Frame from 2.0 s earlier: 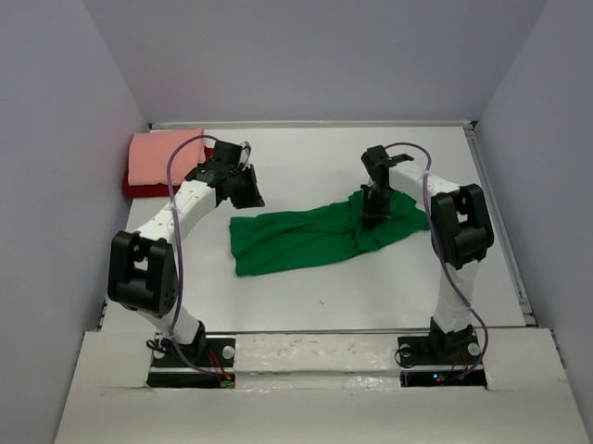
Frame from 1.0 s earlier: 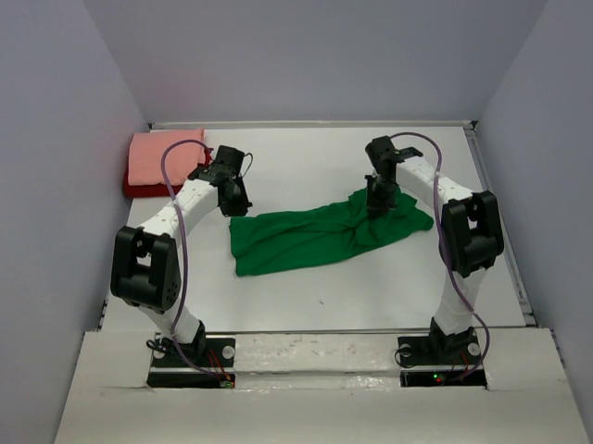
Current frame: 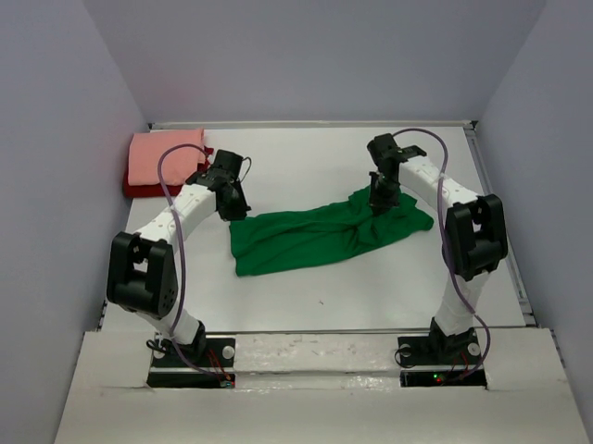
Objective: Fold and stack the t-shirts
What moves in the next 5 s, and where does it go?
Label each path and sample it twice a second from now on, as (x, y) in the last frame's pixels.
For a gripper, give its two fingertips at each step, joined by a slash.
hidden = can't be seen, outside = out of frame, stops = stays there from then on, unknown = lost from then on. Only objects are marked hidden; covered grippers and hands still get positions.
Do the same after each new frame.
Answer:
robot's left gripper: (242, 218)/(243, 217) (236, 223)/(239, 223) (236, 223)/(239, 222) (230, 225)/(235, 223) (235, 250)/(242, 248) (224, 247)/(235, 243) (228, 246)/(238, 242) (233, 247)/(240, 244) (235, 231)/(235, 231) (230, 207)/(230, 207) (225, 201)/(225, 201)
robot's right gripper: (378, 214)/(378, 214) (378, 212)/(380, 212) (378, 213)/(378, 213) (383, 206)/(383, 206) (383, 200)/(383, 200) (384, 199)/(384, 199) (386, 198)/(386, 198) (386, 195)/(386, 195) (389, 195)/(389, 195) (400, 165)/(400, 165) (403, 146)/(403, 146)

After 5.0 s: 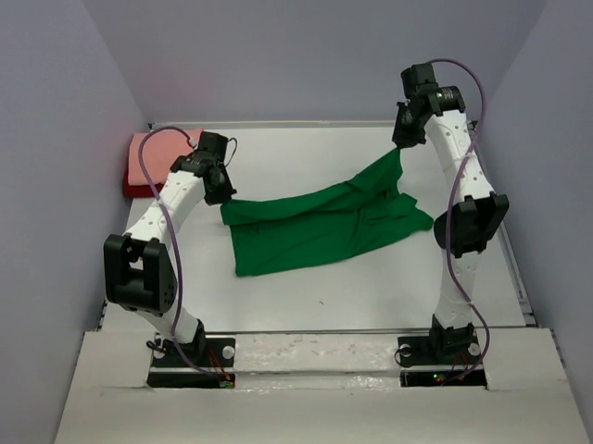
green t-shirt: (328, 223) (327, 218) (325, 214) (322, 213) (318, 212) (316, 209) (313, 204) (314, 205) (315, 209) (317, 216) (318, 218)
robot's left gripper: (225, 201)/(225, 201) (221, 193)/(221, 193) (217, 188)/(217, 188) (211, 190)/(211, 190) (206, 194)/(206, 194) (204, 199)/(204, 199) (201, 183)/(201, 183) (204, 185)/(204, 185) (209, 189)/(209, 189) (214, 202)/(214, 202) (216, 211)/(216, 211)
robot's right gripper: (403, 146)/(403, 146) (398, 135)/(398, 135) (393, 123)/(393, 123) (389, 125)/(389, 125) (389, 122)/(389, 122) (397, 124)/(397, 124) (398, 124)/(398, 124) (396, 131)/(396, 131) (395, 144)/(395, 144) (389, 152)/(389, 152) (404, 162)/(404, 162)

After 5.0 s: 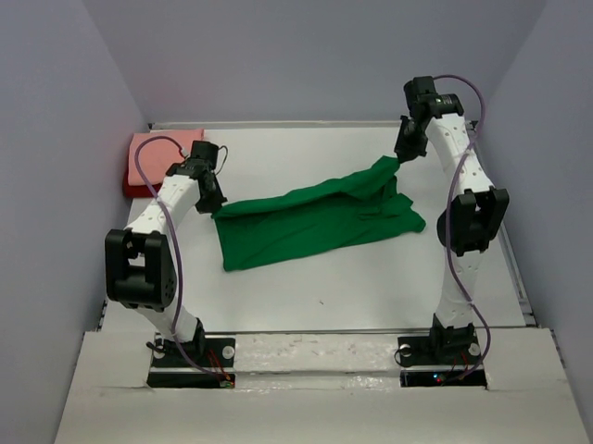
robot's left gripper: (215, 210)/(215, 210) (223, 219)/(223, 219) (221, 226)/(221, 226) (220, 243)/(235, 238) (206, 240)/(231, 228) (201, 217)/(227, 206) (231, 209)/(231, 209) (246, 209)/(246, 209) (251, 208)/(251, 208) (250, 207)/(250, 207) (239, 219)/(239, 219)
robot's right gripper: (403, 161)/(403, 161) (401, 188)/(401, 188) (405, 192)/(405, 192) (405, 192)/(405, 192) (404, 200)/(407, 201) (408, 196)/(409, 196) (379, 181)/(379, 181) (370, 182)/(370, 182) (378, 194)/(378, 194) (385, 205)/(385, 205) (388, 201)/(388, 201)

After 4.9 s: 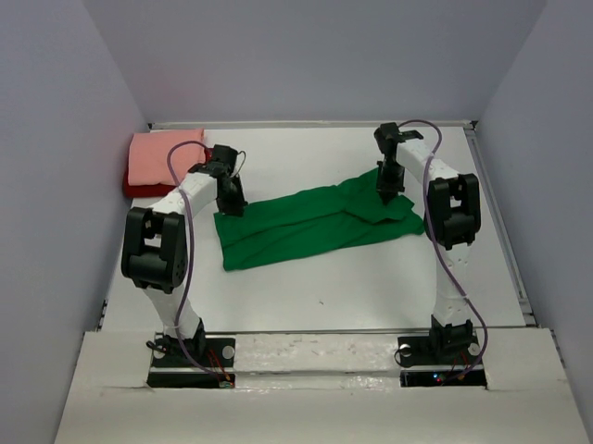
green t-shirt: (320, 219) (320, 219) (320, 220) (320, 222) (321, 224) (336, 231) (343, 236) stops
robot's left gripper: (242, 215)/(242, 215) (239, 237)/(239, 237) (241, 240)/(241, 240) (252, 250)/(252, 250) (266, 265)/(266, 265) (310, 293)/(310, 293) (330, 305)/(330, 305) (315, 280)/(329, 284) (312, 215)/(328, 217) (313, 157)/(313, 157) (335, 165)/(335, 165)
robot's right gripper: (388, 202)/(388, 202) (388, 200)/(388, 200) (386, 201)/(386, 201) (383, 201)/(383, 201) (372, 185)/(372, 185) (362, 181)/(362, 181) (358, 178)/(358, 178) (353, 171)/(361, 172) (363, 142)/(378, 144) (382, 194)/(382, 194) (385, 194)/(385, 194)

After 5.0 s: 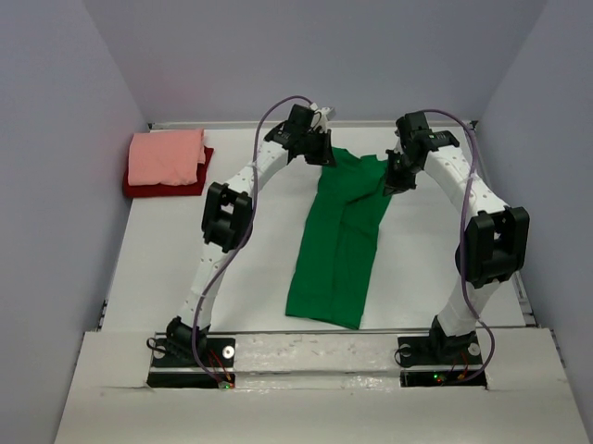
green t-shirt: (344, 235) (344, 235) (333, 229) (320, 220) (315, 216) stops
robot's left gripper: (335, 165)/(335, 165) (332, 182)/(332, 182) (314, 177)/(314, 177) (289, 170)/(289, 170) (288, 174)/(301, 173) (268, 158)/(283, 156) (272, 250)/(285, 247) (275, 282)/(287, 277) (277, 282)/(289, 277) (272, 294)/(286, 291) (290, 307)/(302, 303)
robot's right gripper: (385, 194)/(385, 194) (388, 189)/(388, 189) (386, 192)/(386, 192) (385, 196)/(385, 196) (376, 213)/(379, 213) (369, 225)/(375, 226) (362, 264)/(372, 268) (354, 262)/(364, 268) (358, 270)/(368, 277) (362, 275)/(374, 281) (361, 286)/(373, 291)

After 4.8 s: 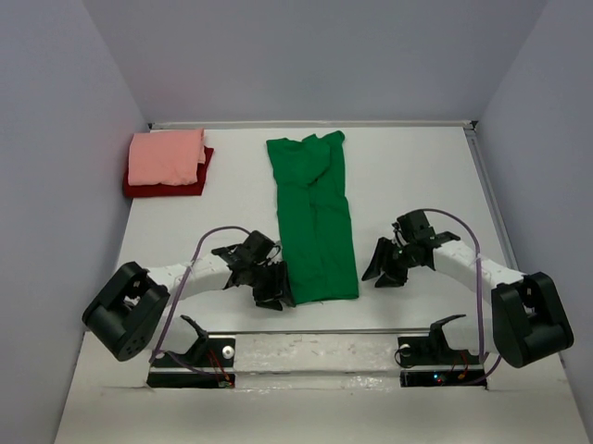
robot's left gripper: (282, 307)/(295, 304) (292, 306)/(304, 302) (283, 304)/(296, 300) (291, 303)/(304, 298) (290, 301)/(298, 298) (290, 301)/(294, 299) (289, 301)/(289, 301) (280, 303)/(280, 303) (278, 307)/(278, 307) (283, 272)/(283, 272) (273, 254)/(273, 254)
robot's right gripper: (362, 279)/(374, 285) (361, 286)/(373, 291) (359, 278)/(370, 284) (359, 278)/(370, 284) (354, 282)/(366, 288) (345, 293)/(353, 296) (348, 296)/(348, 296) (355, 296)/(355, 296) (357, 301)/(357, 301) (349, 276)/(349, 276) (344, 243)/(344, 243)

